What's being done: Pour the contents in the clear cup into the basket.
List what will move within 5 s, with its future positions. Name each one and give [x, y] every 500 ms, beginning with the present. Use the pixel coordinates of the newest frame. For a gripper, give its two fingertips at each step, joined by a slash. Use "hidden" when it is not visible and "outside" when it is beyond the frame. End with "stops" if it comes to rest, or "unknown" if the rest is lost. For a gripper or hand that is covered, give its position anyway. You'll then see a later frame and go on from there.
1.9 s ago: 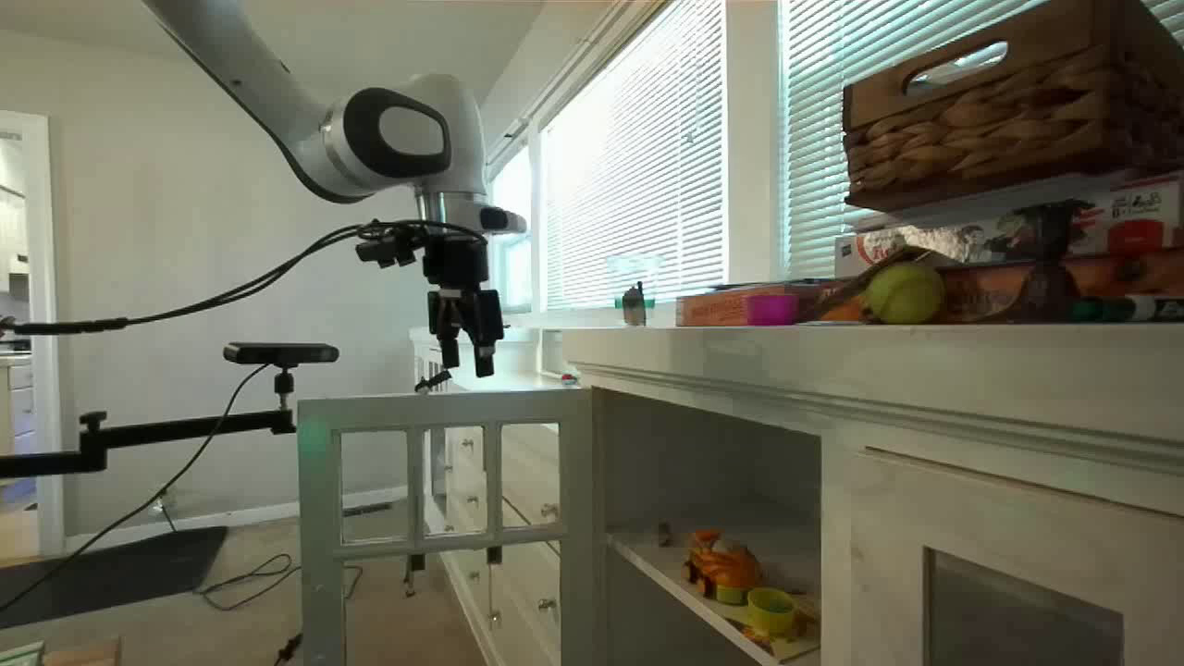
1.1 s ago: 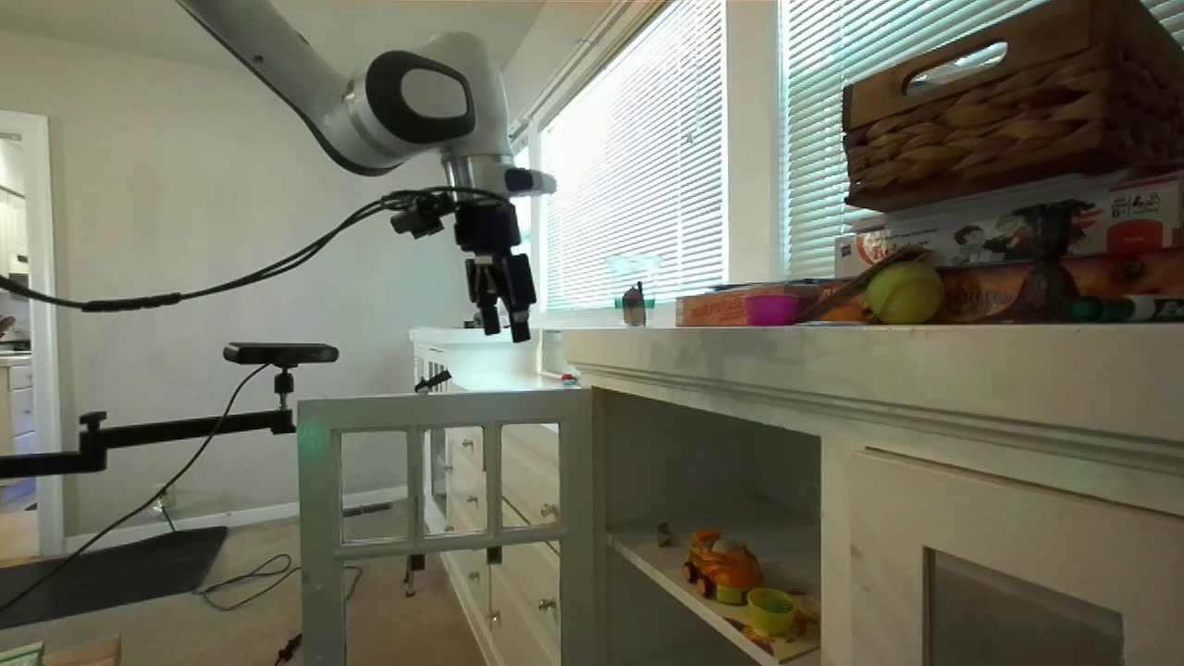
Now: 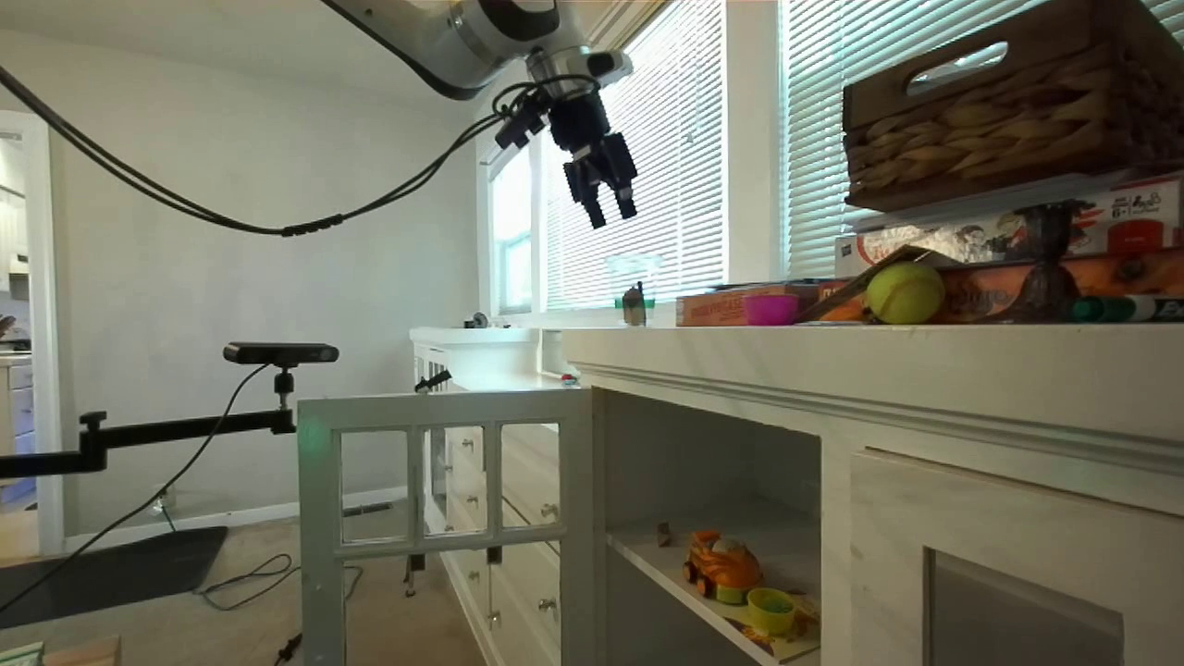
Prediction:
clear plastic cup: [635, 289] [635, 289] [635, 289] [635, 289] [639, 289] [647, 283] [646, 267] [668, 205] [695, 136] [727, 75] [783, 29]
small dark toy bird: [635, 305] [635, 305] [635, 305] [635, 305] [636, 305] [645, 302] [644, 287] [667, 229] [693, 164] [725, 108] [781, 51]
gripper: [630, 217]/[602, 227] [659, 230]/[632, 237] [670, 247]/[644, 251] [674, 260]/[650, 263] [671, 272]/[660, 273] [667, 264]/[665, 264] [663, 250]/[662, 250] [673, 168]/[672, 169] [692, 79]/[692, 80] [721, 42]/[723, 43] outside

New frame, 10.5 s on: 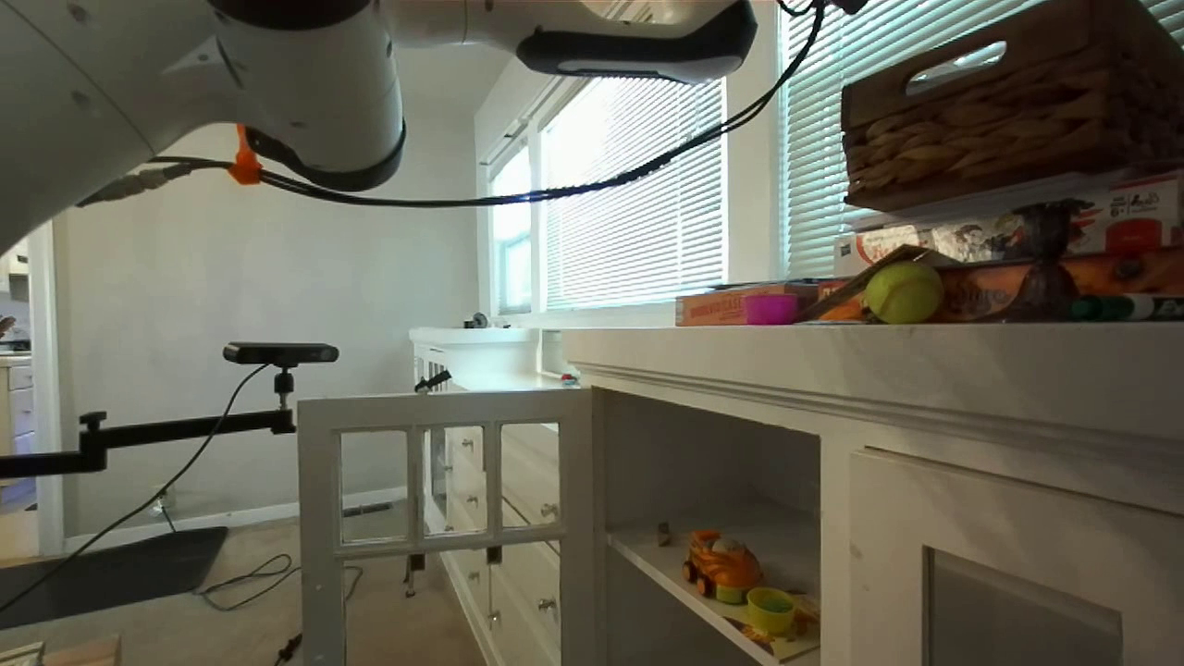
clear plastic cup: hidden hidden hidden hidden hidden hidden hidden hidden hidden [848, 15] [757, 52]
gripper: outside outside outside outside outside outside outside outside outside outside [756, 15]/[755, 16]

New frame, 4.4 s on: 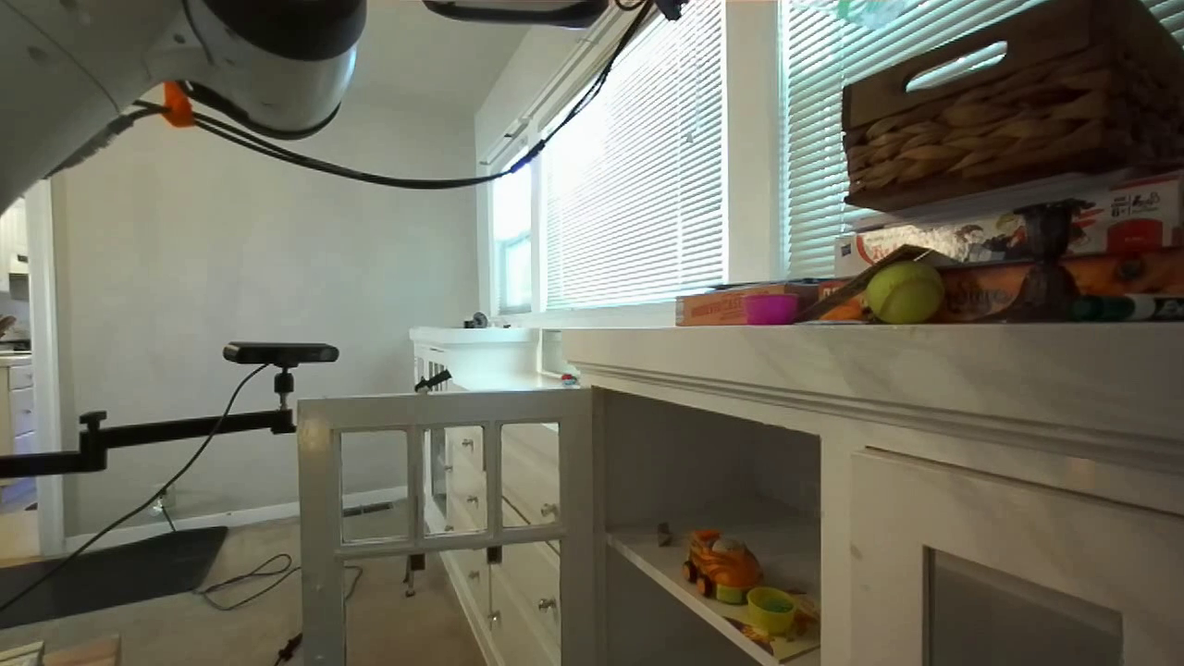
clear plastic cup: [866, 7] [775, 44] [743, 85] [725, 126] [709, 166] [694, 202] [665, 214] [644, 227] [640, 249] [637, 268] [637, 281]
gripper: outside [762, 13]/[762, 15] [761, 16]/[760, 17] [739, 88]/[739, 89] [715, 134]/[715, 135] [697, 173]/[698, 173] [668, 188]/[669, 188] [650, 200]/[650, 200] [649, 222]/[649, 222] [645, 244]/[644, 244] [646, 261]/[646, 261]

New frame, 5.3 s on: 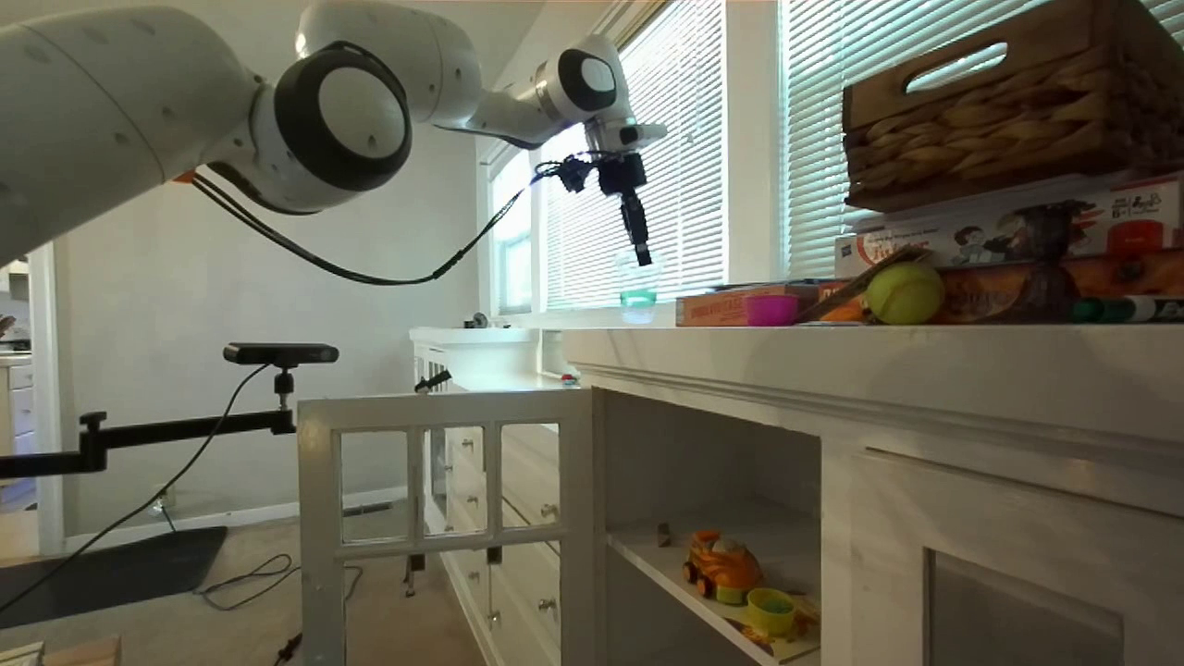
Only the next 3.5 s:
gripper: [647, 264]/[646, 264] [648, 268]/[647, 268] [649, 268]/[648, 268] [649, 268]/[648, 268] [651, 267]/[649, 267] [653, 266]/[650, 266] [661, 229]/[655, 231] [671, 148]/[658, 164]

